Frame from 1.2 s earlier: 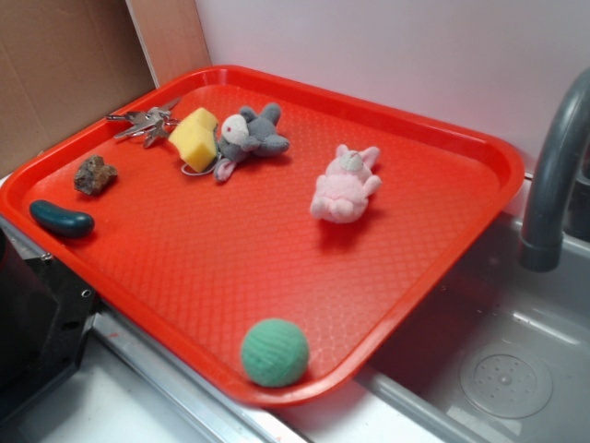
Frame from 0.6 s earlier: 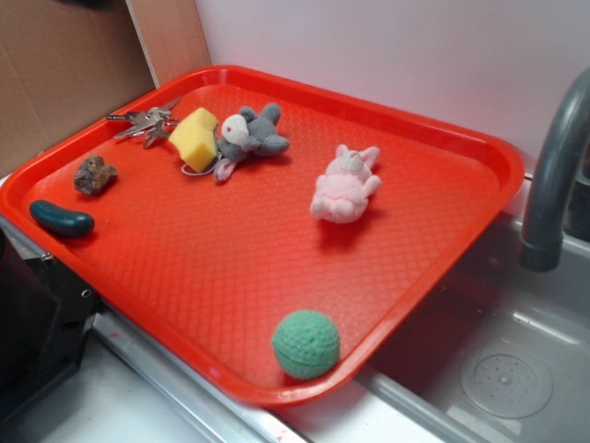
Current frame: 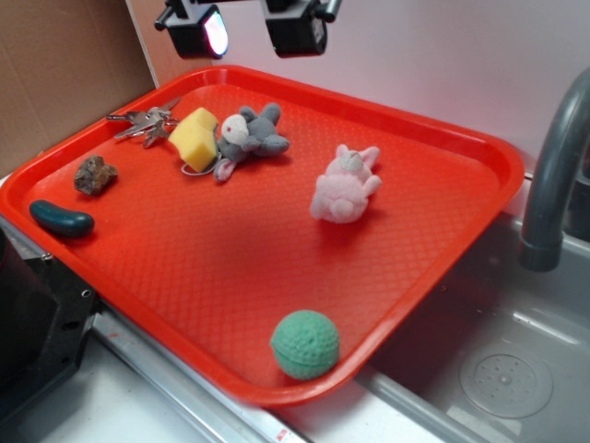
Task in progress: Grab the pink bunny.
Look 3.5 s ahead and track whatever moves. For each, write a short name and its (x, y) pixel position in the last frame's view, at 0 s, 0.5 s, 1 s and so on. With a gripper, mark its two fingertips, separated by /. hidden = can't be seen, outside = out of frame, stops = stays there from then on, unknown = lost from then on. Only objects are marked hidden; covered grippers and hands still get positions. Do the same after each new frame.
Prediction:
pink plush bunny: (345, 186) (345, 186) (345, 186) (345, 186) (339, 167) (295, 99) (239, 18) hidden
robot's right gripper: (218, 60)/(294, 54) (218, 61)/(295, 54) (310, 121)/(387, 119) (277, 178)/(351, 180) (319, 181)/(379, 194) (286, 101)/(330, 113) outside outside

